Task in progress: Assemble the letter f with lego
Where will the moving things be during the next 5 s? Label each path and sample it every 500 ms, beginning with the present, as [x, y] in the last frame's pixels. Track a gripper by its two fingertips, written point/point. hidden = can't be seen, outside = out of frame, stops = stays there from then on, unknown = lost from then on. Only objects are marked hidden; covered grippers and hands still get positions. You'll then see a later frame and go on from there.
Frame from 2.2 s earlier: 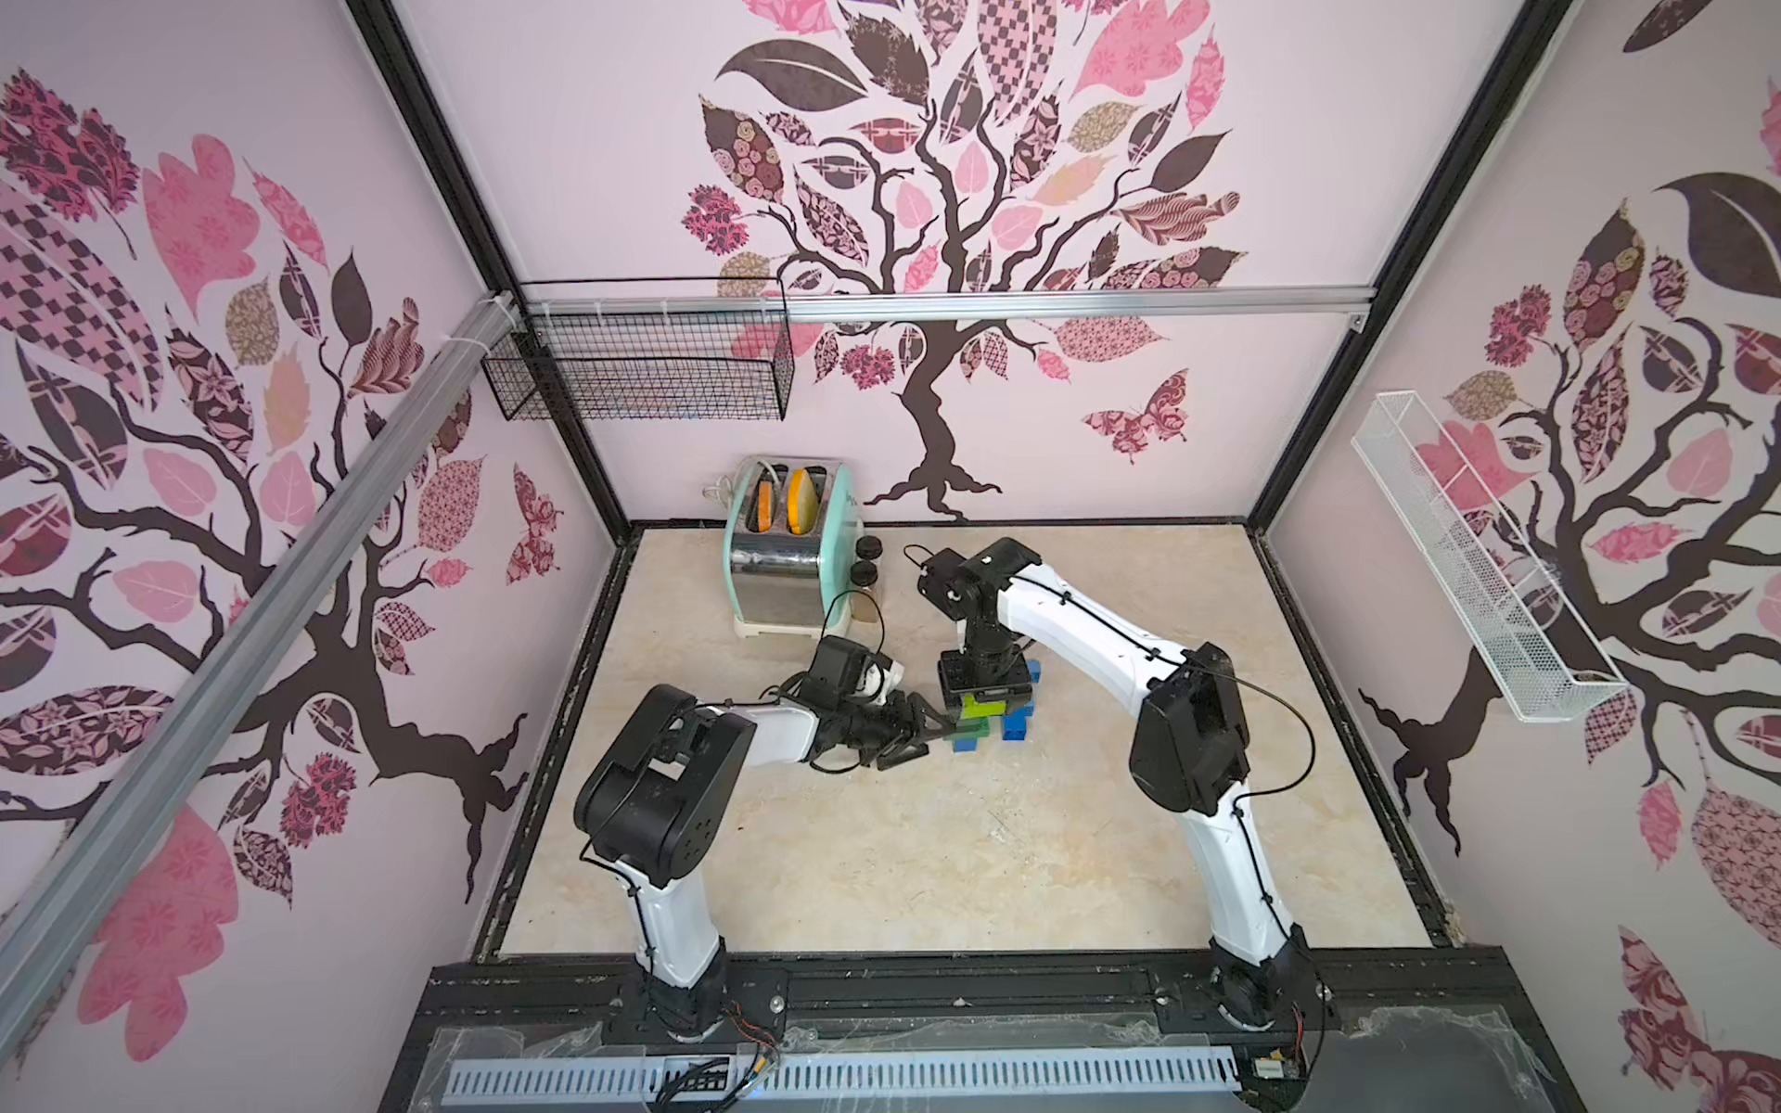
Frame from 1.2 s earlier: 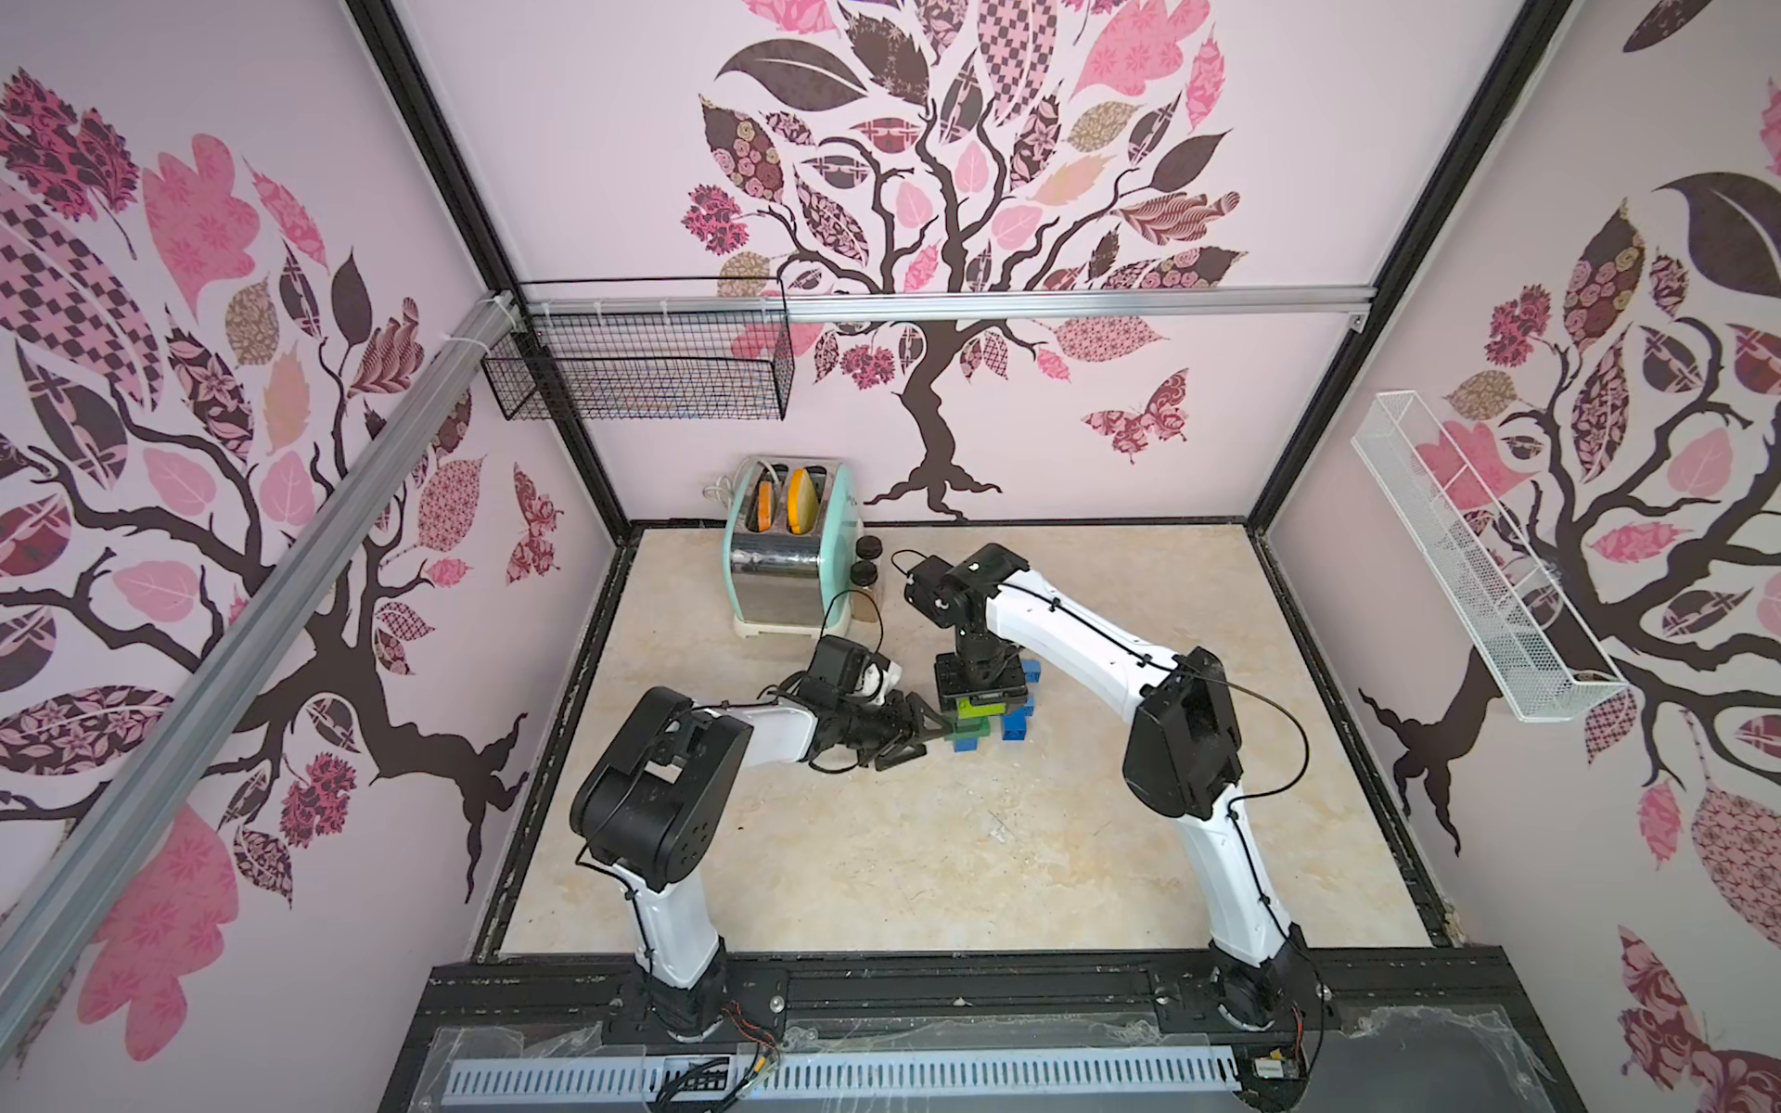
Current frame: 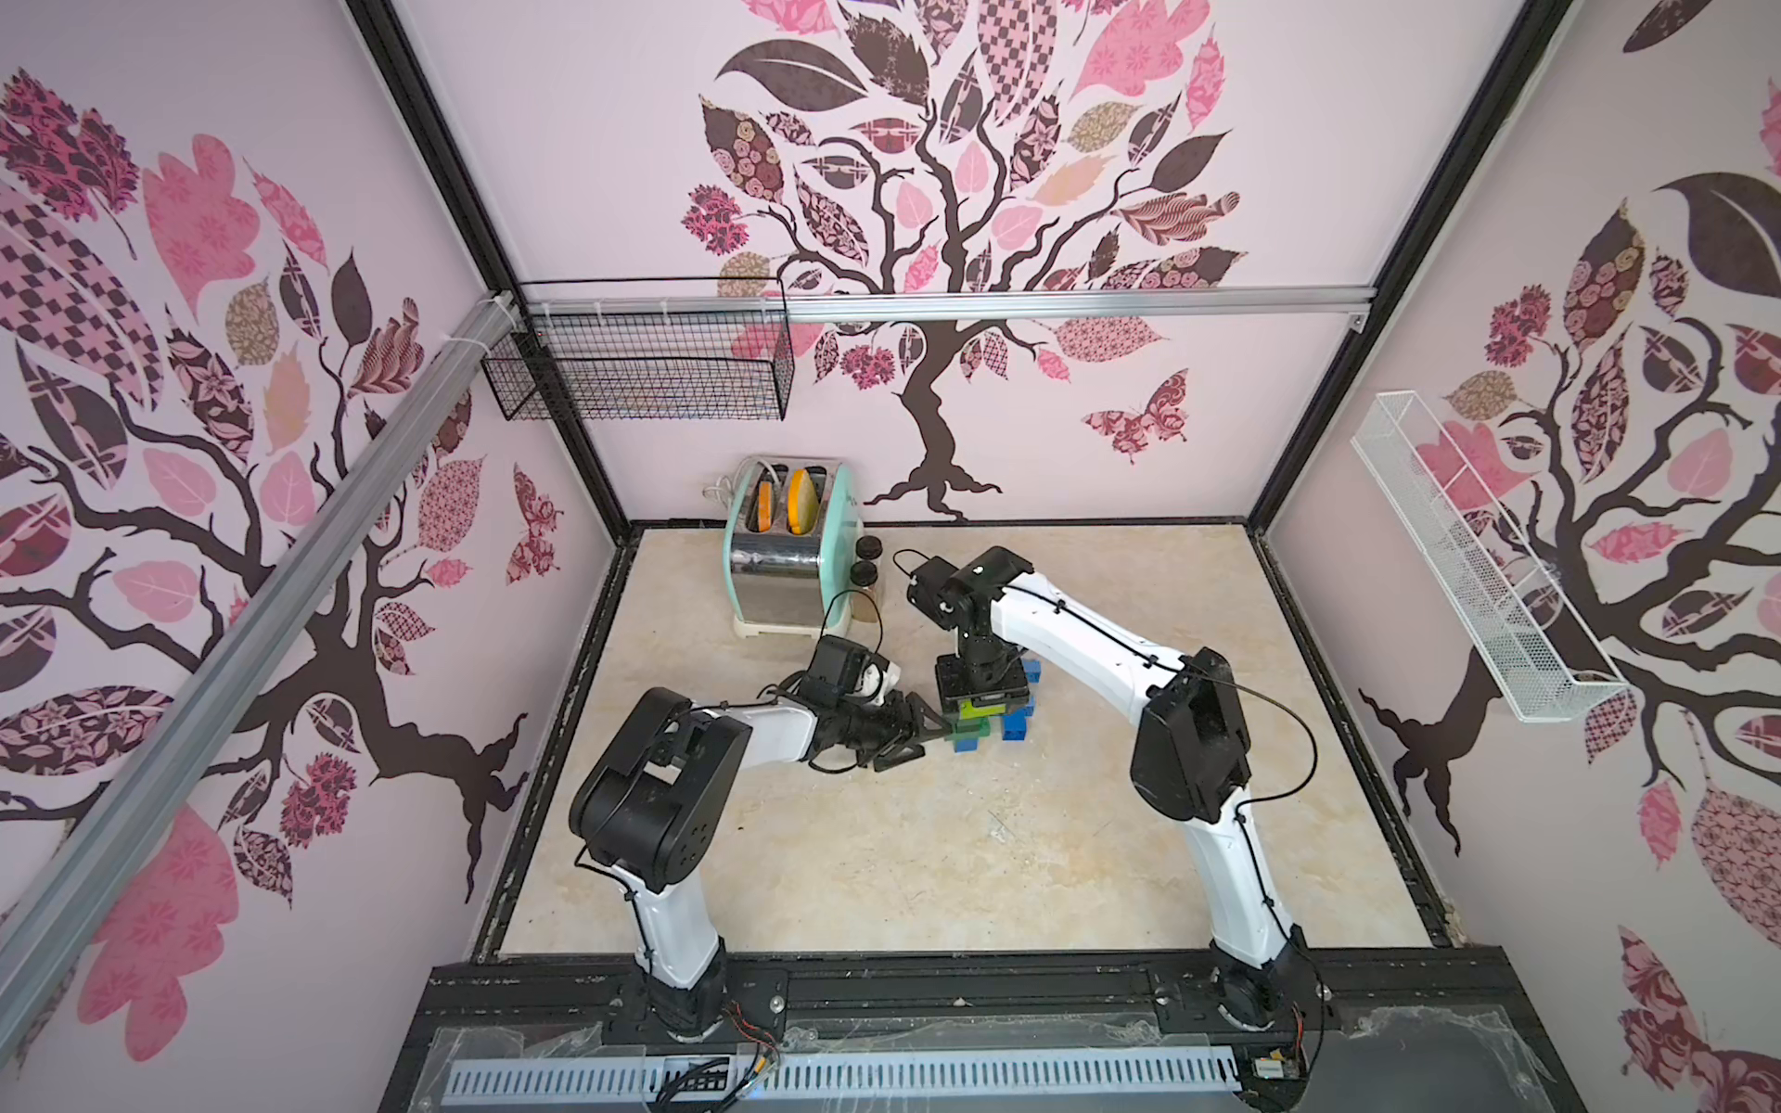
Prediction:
lime green lego brick: [980, 707] [980, 707] [980, 707] [991, 696] [1001, 688] [1051, 679] [1086, 700] [1090, 725] stops
robot's left gripper: [922, 751]/[947, 730] [916, 753]/[946, 729] [915, 752]/[944, 728] [910, 751]/[939, 726] [909, 750]/[939, 726] [897, 751]/[933, 733] [900, 724]/[943, 721] [919, 717]/[963, 730] [951, 684]/[991, 704] [964, 682]/[1000, 703] [958, 698]/[991, 721]
robot's right gripper: [960, 718]/[1005, 711] [960, 716]/[1005, 709] [958, 716]/[1008, 708] [977, 702]/[1024, 695] [972, 699]/[1017, 692] [1042, 677]/[1087, 682] [1052, 698]/[1097, 706] [1061, 728]/[1113, 739] [1060, 694]/[1119, 711] [1074, 701]/[1137, 719] [1081, 717]/[1143, 734]

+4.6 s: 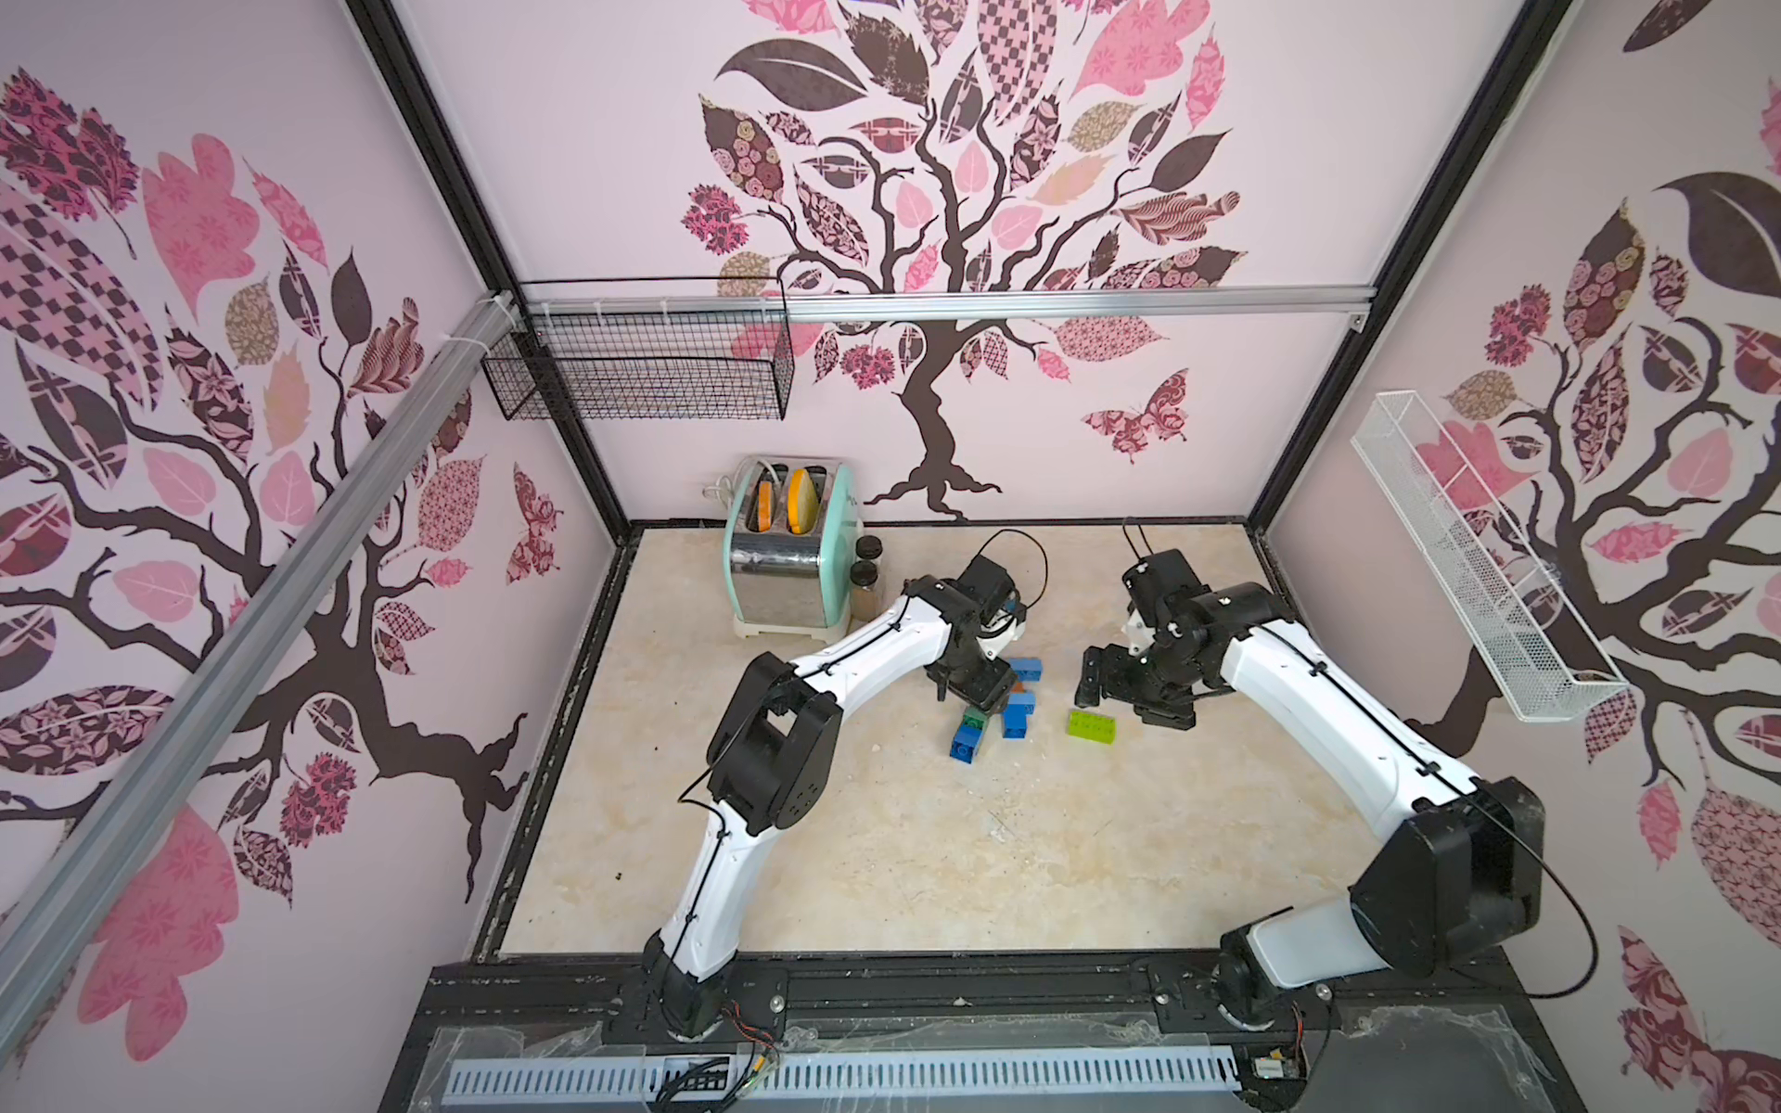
robot's right gripper: [1075, 701]/[1139, 718] [1081, 718]/[1143, 735] [1081, 721]/[1142, 737] [1083, 722]/[1143, 737] [1084, 734]/[1145, 749] [1062, 732]/[1121, 749] [1018, 706]/[1068, 731] [996, 669]/[1035, 699] [987, 688]/[1021, 714] [985, 705]/[1019, 727] [982, 708]/[1007, 724]

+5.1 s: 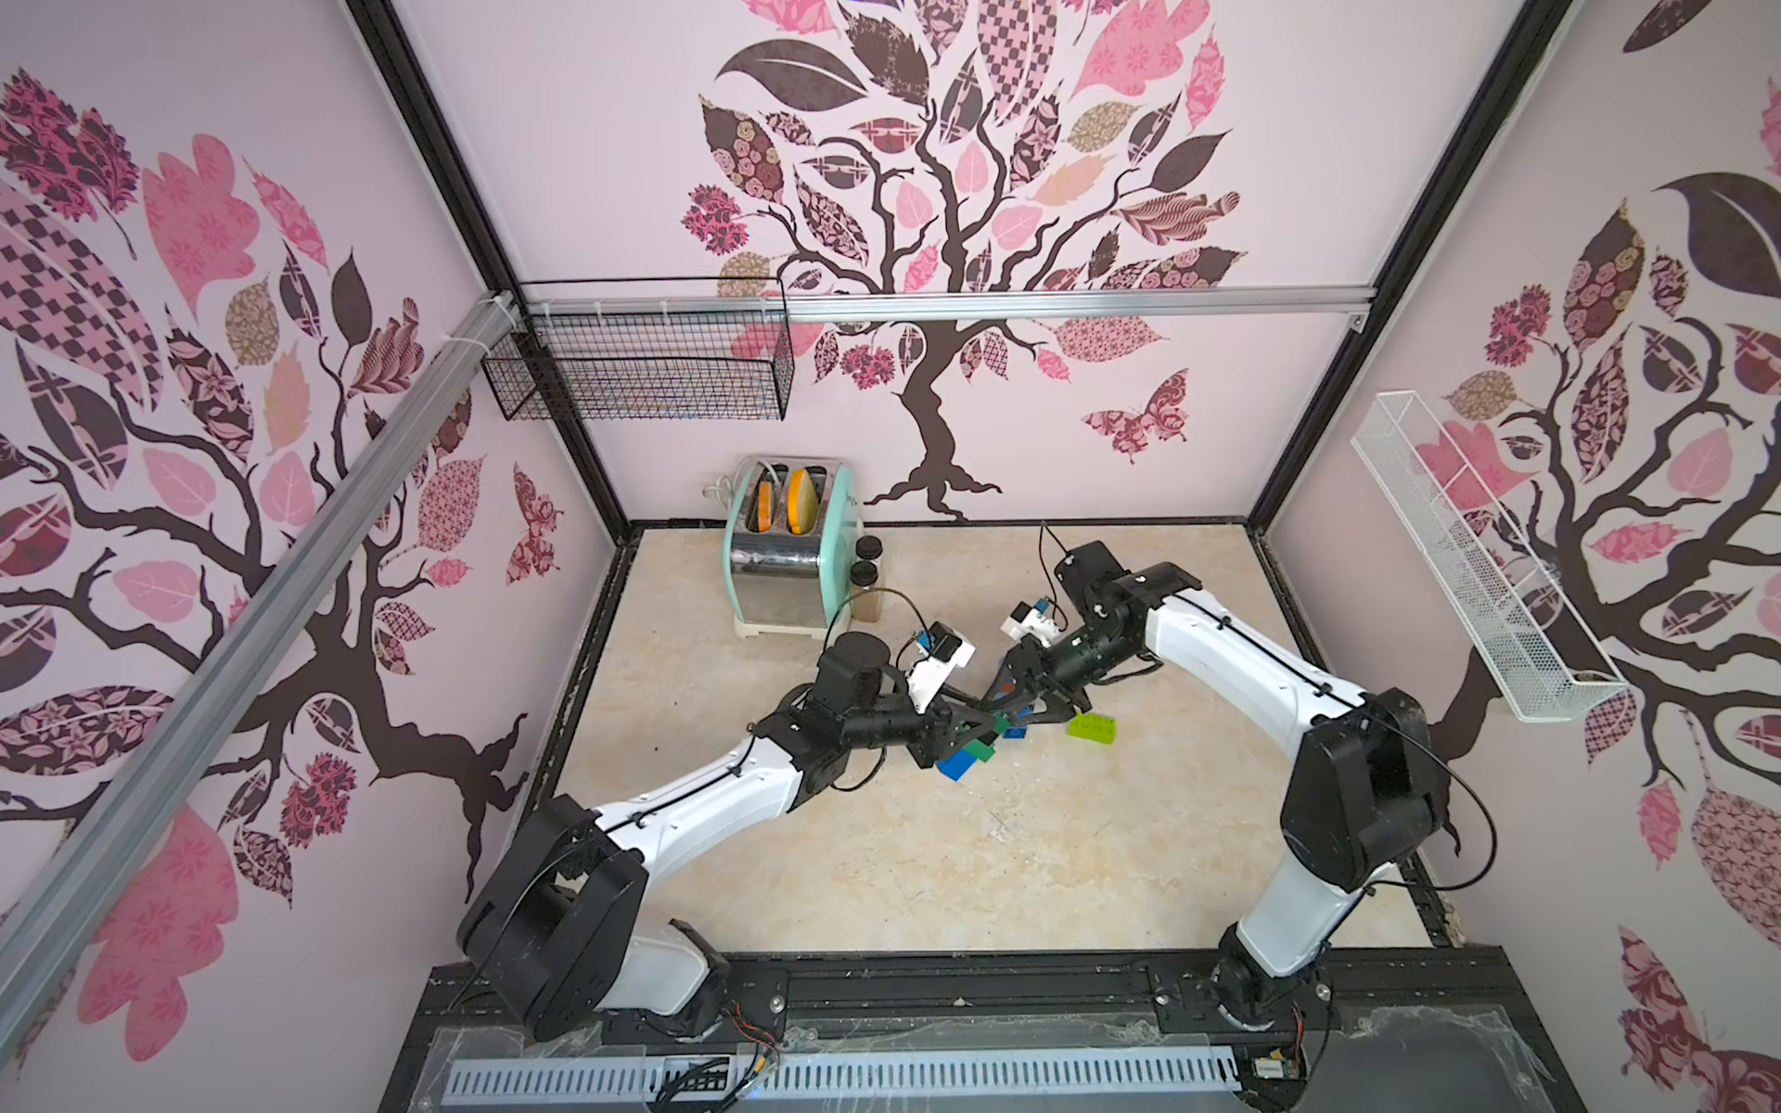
robot's left gripper: [980, 706]/[992, 721] [980, 707]/[993, 722] [963, 683]/[988, 708] [853, 673]/[909, 676] [796, 746]/[863, 732] [788, 756]/[856, 742] [786, 755]/[854, 741] [786, 754]/[855, 740] [802, 755]/[868, 743] stops
robot's right gripper: [982, 708]/[1004, 721] [984, 709]/[999, 719] [986, 710]/[1000, 719] [974, 722]/[994, 722] [963, 726]/[985, 725] [957, 733]/[980, 733] [953, 735]/[984, 735] [984, 649]/[1057, 660] [1070, 656]/[1135, 675] [1058, 690]/[1119, 703] [1062, 699]/[1123, 714]

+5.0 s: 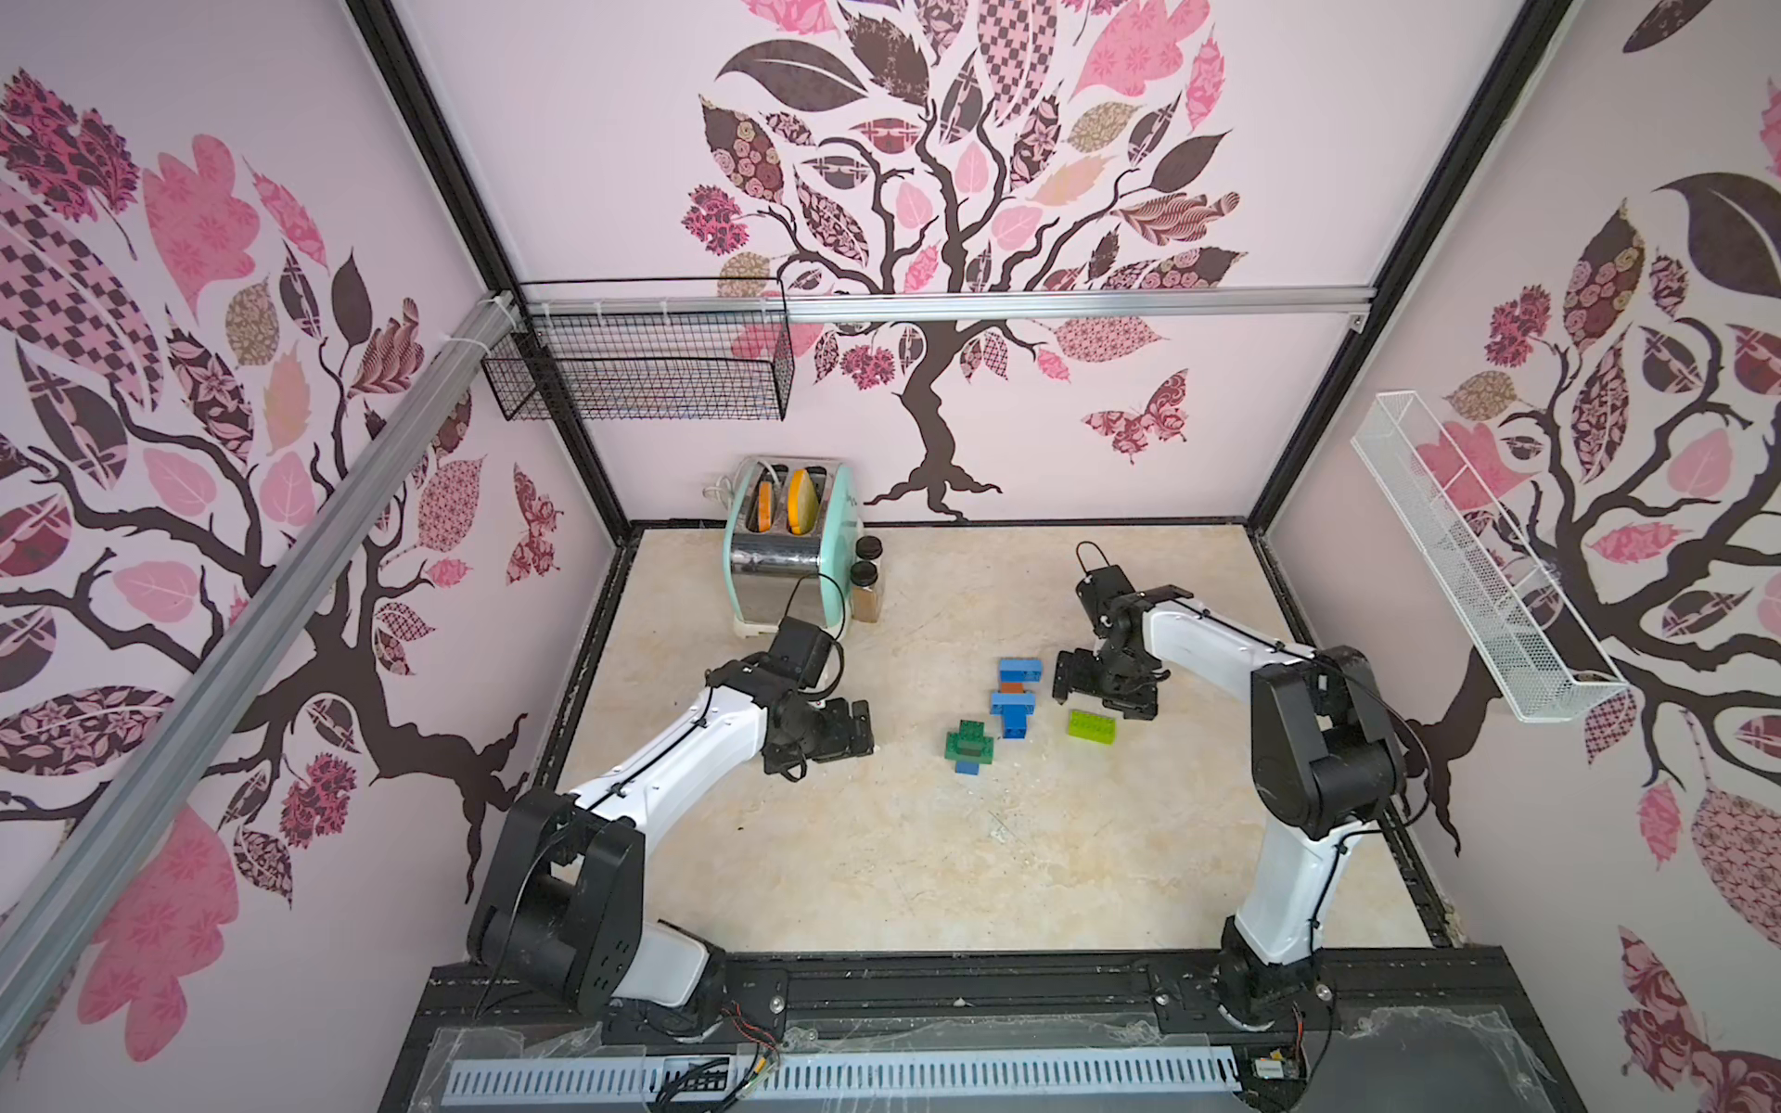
lime green lego brick: [1091, 726] [1091, 726] [1084, 724] [1049, 715] [1017, 709] [995, 718] [982, 726] stops
robot's left gripper: [805, 756]/[871, 742] [807, 755]/[872, 742] [807, 754]/[872, 740] [807, 754]/[872, 741] [844, 761]/[901, 742] [842, 771]/[890, 741] stops
robot's right gripper: [1062, 699]/[1123, 714] [1067, 716]/[1120, 729] [1071, 721]/[1116, 733] [1062, 716]/[1104, 723] [985, 707]/[1030, 710] [966, 724]/[1011, 728] stops

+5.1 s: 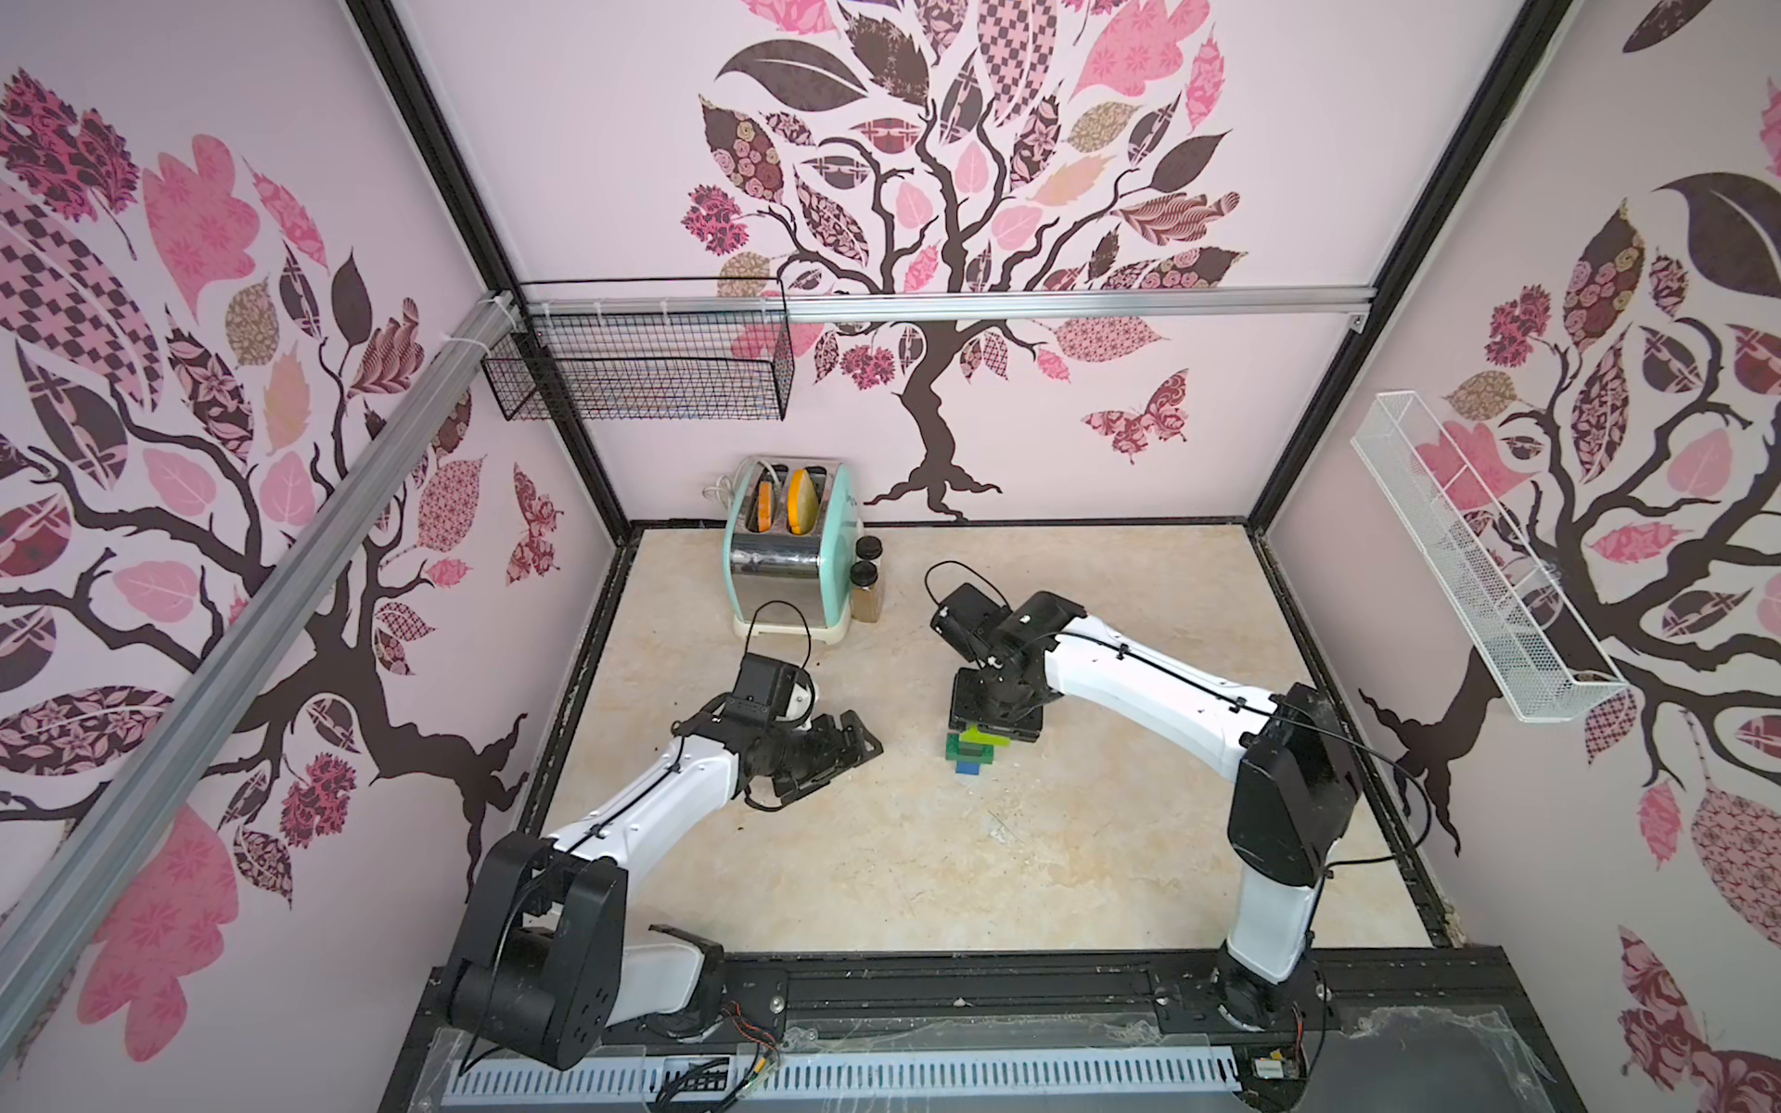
lime green lego brick: [982, 737] [982, 735] [982, 728] [985, 709] [996, 732] [993, 737] [993, 737] [993, 737] [993, 738] [989, 744] [974, 698]
blue, green and black lego stack: [968, 746] [968, 746] [967, 742] [963, 732] [963, 760] [960, 765] [959, 765] [957, 766] [957, 772] [957, 783] [951, 740]
robot's left gripper: [829, 779]/[880, 749] [828, 779]/[879, 750] [830, 770]/[882, 745] [886, 729]/[936, 755] [913, 720]/[949, 779] [934, 732]/[960, 788] [940, 743]/[959, 787] [943, 751]/[959, 788] [943, 756]/[956, 784] [941, 766]/[952, 790] [940, 725]/[953, 735]
robot's right gripper: [960, 726]/[1005, 734] [961, 728]/[1005, 734] [957, 722]/[1002, 724] [965, 695]/[1010, 695] [974, 728]/[1017, 726] [972, 732]/[1013, 729] [971, 732]/[1012, 730] [970, 730]/[1011, 728] [969, 732]/[1010, 730] [960, 713]/[1018, 713] [1038, 661]/[1108, 673]

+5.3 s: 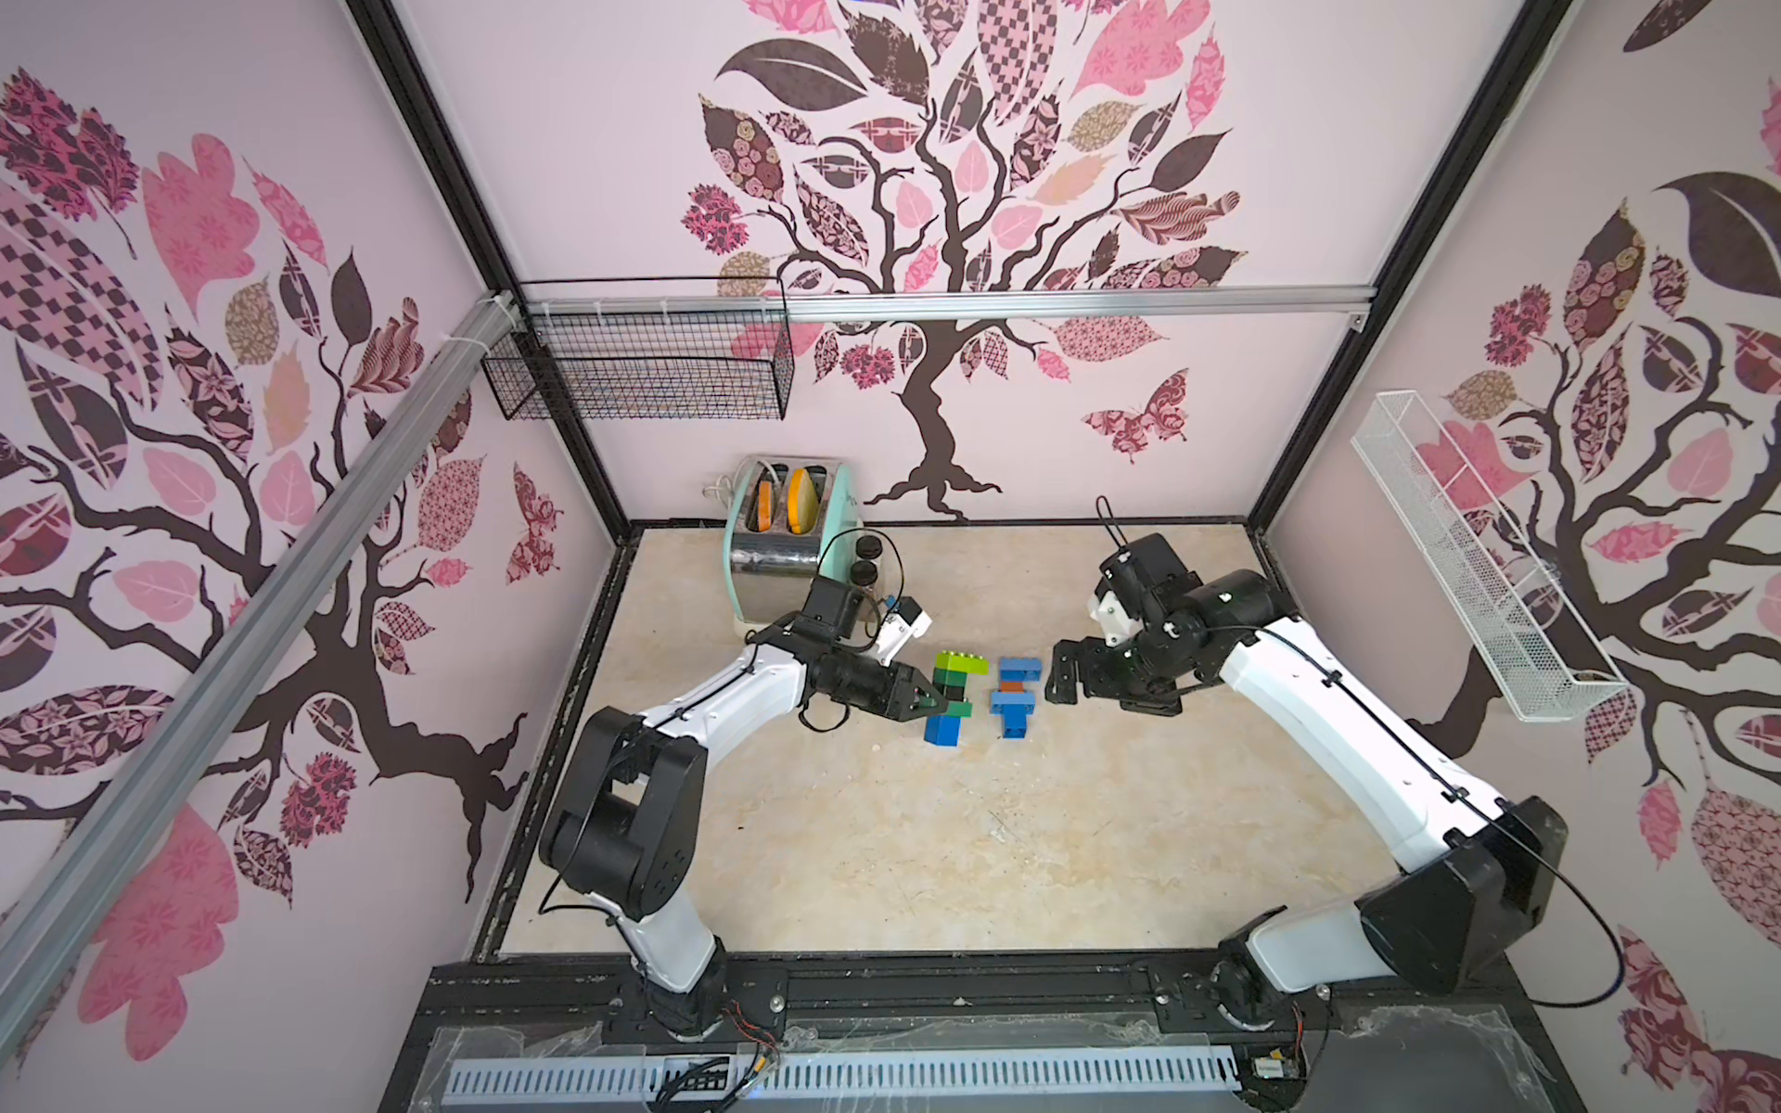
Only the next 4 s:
lime green lego brick: [963, 662] [954, 667] [942, 669] [931, 673] stops
blue, green and black lego stack: [946, 707] [941, 709] [931, 710] [919, 712] stops
robot's left gripper: [930, 703]/[944, 706] [924, 704]/[939, 705] [911, 705]/[927, 704] [904, 704]/[922, 703] [867, 699]/[902, 695] [711, 642]/[773, 619] [660, 696]/[724, 675] [679, 675]/[744, 663] [679, 674]/[745, 663]
robot's right gripper: [1047, 693]/[1118, 703] [1055, 703]/[1125, 712] [1054, 702]/[1124, 711] [1053, 702]/[1123, 711] [1052, 698]/[1120, 708] [1113, 616]/[1179, 639] [1130, 688]/[1196, 693] [1137, 670]/[1200, 676] [1135, 658]/[1197, 663]

